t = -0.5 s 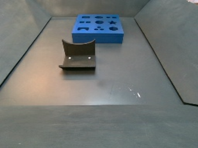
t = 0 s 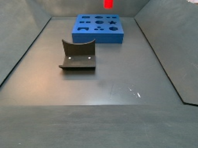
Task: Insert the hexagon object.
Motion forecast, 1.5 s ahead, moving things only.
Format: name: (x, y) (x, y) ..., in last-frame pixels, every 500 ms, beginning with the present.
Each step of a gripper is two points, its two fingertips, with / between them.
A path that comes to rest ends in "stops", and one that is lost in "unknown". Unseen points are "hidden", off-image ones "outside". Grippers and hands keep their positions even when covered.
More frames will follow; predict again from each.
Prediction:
red hexagon peg: (108, 2) (116, 11) (116, 13) (117, 17)
robot gripper: outside outside (112, 6)/(123, 6) (112, 11)/(124, 12)

